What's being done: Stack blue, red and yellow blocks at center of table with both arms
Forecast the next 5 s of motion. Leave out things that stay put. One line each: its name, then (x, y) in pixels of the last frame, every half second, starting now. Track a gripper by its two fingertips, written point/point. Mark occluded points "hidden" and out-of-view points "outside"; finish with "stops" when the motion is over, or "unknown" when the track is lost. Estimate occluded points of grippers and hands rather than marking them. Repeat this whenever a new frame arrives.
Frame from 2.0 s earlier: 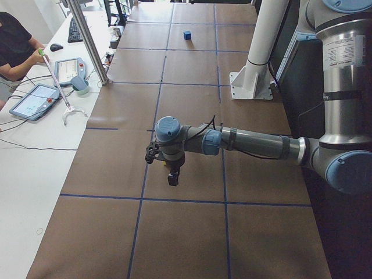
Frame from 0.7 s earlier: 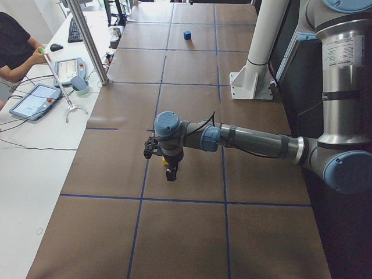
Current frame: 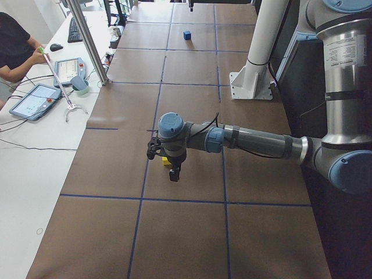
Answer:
blue block: (187, 35) (187, 35) (187, 35) (187, 35) (187, 35) (184, 44) (182, 53) (183, 64) (185, 74) (186, 82) (187, 82)
robot's right gripper: (191, 12)/(190, 8) (192, 23)/(189, 19) (190, 31)/(186, 27) (190, 35)/(185, 31) (188, 36)/(186, 34) (183, 39)/(181, 37) (183, 58)/(182, 56) (184, 75)/(185, 71) (185, 82)/(186, 77) (187, 83)/(188, 79) (188, 84)/(188, 79)

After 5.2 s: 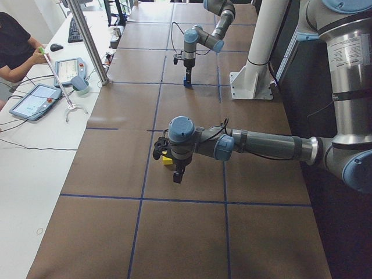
red block: hidden hidden hidden (189, 135) (189, 135) (189, 135) (189, 133) (187, 126) (185, 120) (185, 107) (185, 91)
robot's left gripper: (180, 180)/(185, 161) (180, 179)/(185, 161) (180, 169)/(183, 151) (185, 145)/(183, 129) (193, 134)/(190, 121) (196, 138)/(189, 127) (195, 139)/(189, 128) (195, 138)/(191, 132) (191, 131)/(187, 124) (188, 98)/(187, 91) (191, 78)/(191, 72)
robot's right gripper: (187, 85)/(188, 78) (186, 83)/(187, 76) (180, 66)/(181, 60) (180, 51)/(180, 46) (181, 50)/(180, 44) (181, 49)/(181, 43) (181, 49)/(181, 43) (182, 49)/(181, 43) (182, 47)/(181, 41) (181, 35)/(179, 29) (180, 27)/(178, 21)

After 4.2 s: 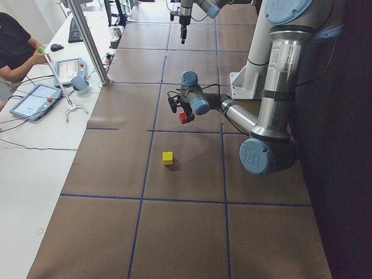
red block: (184, 117) (185, 101) (185, 85) (186, 74) stops
robot's left gripper: (189, 120)/(186, 113) (190, 86)/(190, 80) (189, 78)/(189, 72) (187, 78)/(188, 72) (190, 79)/(190, 74) (190, 79)/(191, 74) (190, 80)/(190, 74) (190, 80)/(191, 74) (191, 80)/(192, 72) (188, 75)/(189, 66) (180, 89)/(183, 79)
robot's right gripper: (182, 43)/(181, 38) (180, 30)/(178, 25) (180, 26)/(178, 21) stops

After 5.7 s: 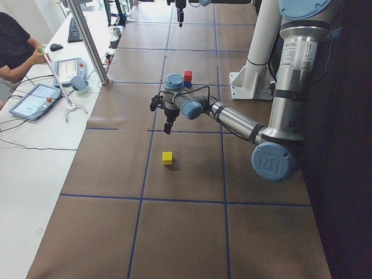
yellow block: (167, 158) (167, 158) (167, 158) (167, 158) (167, 157) (167, 156) (173, 130) (184, 90) (185, 82) (187, 76) (188, 70)
robot's left gripper: (167, 138)/(172, 125) (167, 156)/(168, 142) (168, 164)/(167, 149) (167, 166)/(166, 151) (167, 166)/(166, 151) (168, 164)/(167, 151) (167, 149)/(167, 140) (184, 94)/(183, 87) (192, 73)/(192, 67) (188, 71)/(188, 65) (188, 73)/(187, 67)

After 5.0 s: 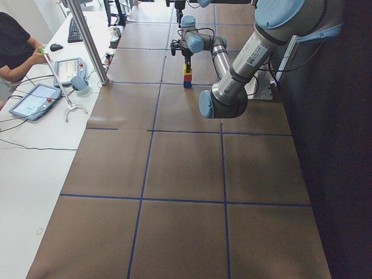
robot's left gripper: (188, 73)/(187, 67) (186, 73)/(186, 66) (187, 70)/(186, 60) (186, 77)/(188, 66) (181, 110)/(186, 98) (174, 149)/(182, 134) (173, 188)/(179, 168) (175, 202)/(180, 182) (180, 210)/(185, 189) stops
robot's right gripper: (179, 28)/(178, 23) (179, 28)/(178, 23) (179, 28)/(178, 23) (177, 22)/(176, 17) (183, 11)/(180, 5) (193, 1)/outside outside outside (194, 1)/outside (198, 1)/outside (197, 2)/outside

